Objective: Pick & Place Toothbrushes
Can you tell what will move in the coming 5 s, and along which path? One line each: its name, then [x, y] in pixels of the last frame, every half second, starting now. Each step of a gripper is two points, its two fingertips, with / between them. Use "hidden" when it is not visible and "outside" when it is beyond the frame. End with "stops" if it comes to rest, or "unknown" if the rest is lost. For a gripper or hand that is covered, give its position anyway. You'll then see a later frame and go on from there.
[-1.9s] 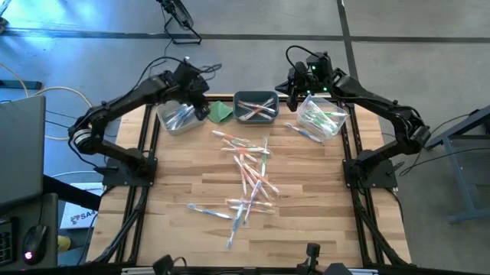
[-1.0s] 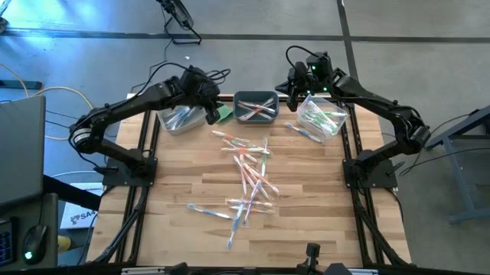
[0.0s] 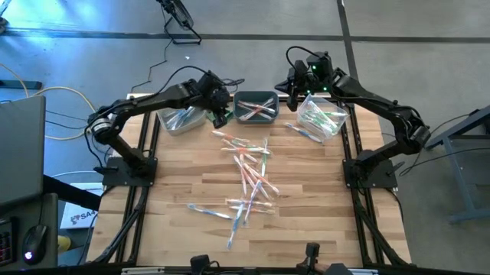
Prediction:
orange and white toothbrush: [231, 137] [231, 137] [231, 137] [231, 137] [231, 137] [231, 136] [231, 135] [232, 131] [236, 120] [251, 100] [262, 92]
robot's left gripper: [229, 108]/[230, 112] [224, 115]/[225, 119] [224, 118]/[224, 122] [222, 126]/[221, 130] [221, 131]/[221, 135] [220, 135]/[220, 139] [220, 136]/[220, 139] [215, 136]/[215, 137] [219, 124]/[219, 125] [234, 109]/[234, 109] [251, 100]/[251, 100]
robot's right gripper: [275, 88]/[275, 88] [275, 89]/[275, 88] [275, 89]/[275, 88] [276, 87]/[276, 87] [276, 87]/[276, 87] [277, 88]/[277, 88] [277, 88]/[277, 88] [278, 89]/[278, 89] [279, 89]/[279, 89] [293, 87]/[293, 87] [294, 86]/[294, 86]

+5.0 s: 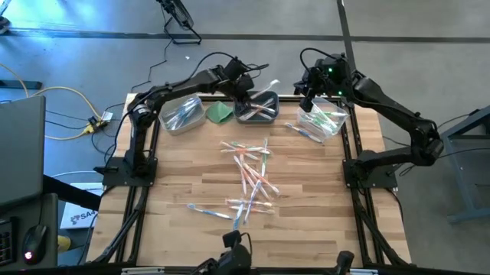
orange and white toothbrush: [262, 92] [263, 96] [263, 99] [262, 105] [259, 108] stops
robot's left gripper: [251, 100]/[251, 100] [251, 104]/[252, 104] [251, 107]/[252, 108] [250, 104]/[252, 108] [253, 98]/[255, 102] [250, 98]/[251, 98] [237, 99]/[237, 99] [217, 96]/[217, 96] [184, 98]/[184, 98] [164, 101]/[164, 101] [166, 103]/[166, 103]
robot's right gripper: [294, 86]/[294, 86] [294, 86]/[294, 86] [294, 86]/[294, 86] [294, 86]/[294, 86] [294, 86]/[294, 86] [294, 86]/[294, 86] [294, 86]/[294, 86] [291, 76]/[291, 75] [279, 86]/[279, 86] [270, 96]/[270, 96] [289, 112]/[289, 112]

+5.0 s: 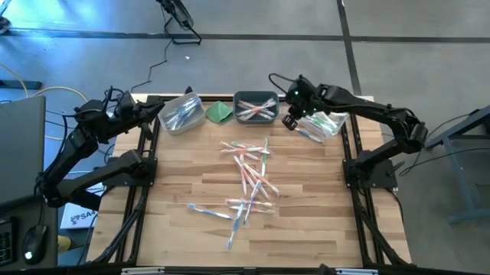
robot's left gripper: [166, 103]/[166, 103] [165, 102]/[165, 102] [166, 106]/[166, 106] [165, 108]/[165, 108] [165, 111]/[165, 111] stops
robot's right gripper: [289, 112]/[289, 112] [290, 117]/[290, 117] [288, 129]/[288, 129] [293, 126]/[293, 126] [290, 122]/[290, 122] [302, 132]/[302, 132] [312, 137]/[312, 137] [309, 135]/[309, 135] [304, 138]/[304, 138] [300, 129]/[300, 129] [299, 128]/[300, 128]

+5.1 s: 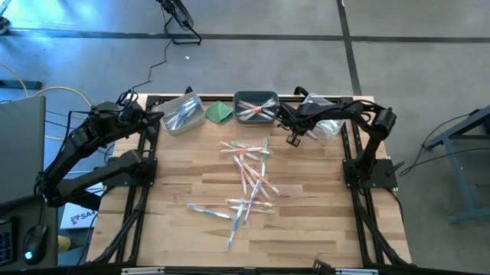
blue and white toothbrush: [301, 131] [301, 131] [301, 131] [301, 134] [300, 143] [299, 151] stops
robot's right gripper: [300, 129]/[300, 129] [299, 125]/[299, 125] [300, 123]/[300, 123] [302, 127]/[302, 127] [302, 138]/[302, 137] [296, 154]/[296, 154] [292, 147]/[292, 147] [297, 149]/[298, 146] [305, 158]/[306, 152] [306, 163]/[307, 158] [305, 161]/[306, 158]

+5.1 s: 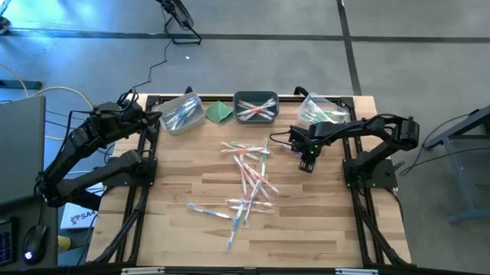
blue and white toothbrush: [298, 153] [294, 149] [291, 130] [281, 104] [275, 91] [262, 89] [241, 91] [235, 92] [234, 95] [233, 98] [232, 102]
robot's left gripper: [163, 113]/[163, 113] [163, 113]/[163, 113] [163, 107]/[163, 107] [181, 111]/[181, 111] [220, 102]/[220, 102] [222, 96]/[222, 96] [217, 94]/[217, 94] [217, 90]/[218, 94] [228, 92]/[228, 99] [230, 94]/[230, 101] [234, 96]/[235, 101]
robot's right gripper: [305, 161]/[306, 158] [303, 158]/[303, 158] [301, 144]/[301, 144] [283, 119]/[283, 119] [271, 108]/[272, 108] [267, 105]/[267, 105] [241, 107]/[242, 107] [235, 107]/[235, 106] [235, 113]/[235, 113] stops

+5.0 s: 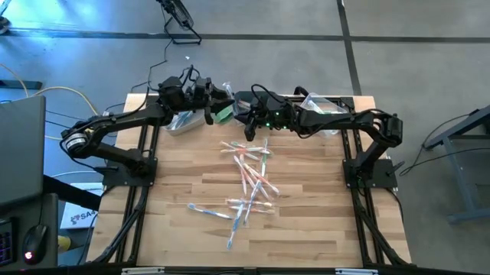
blue and white toothbrush: [232, 102] [230, 100] [229, 99] [221, 99] [204, 101] [187, 102] [181, 107] [182, 112] stops
robot's left gripper: [234, 96]/[235, 101] [234, 97]/[234, 97] [234, 96]/[234, 97] [218, 82]/[218, 82] [194, 87]/[195, 87] [182, 99]/[182, 100] [186, 104]/[186, 105] [188, 109]/[188, 109] [185, 106]/[189, 112] [185, 105]/[187, 106] [181, 98]/[181, 98]
robot's right gripper: [235, 116]/[236, 115] [236, 116]/[236, 115] [235, 117]/[238, 112] [249, 116]/[255, 107] [254, 108]/[260, 101] [255, 105]/[261, 98] [255, 106]/[261, 99] [255, 106]/[261, 99] [255, 106]/[261, 99] [257, 110]/[263, 103] [260, 118]/[266, 111]

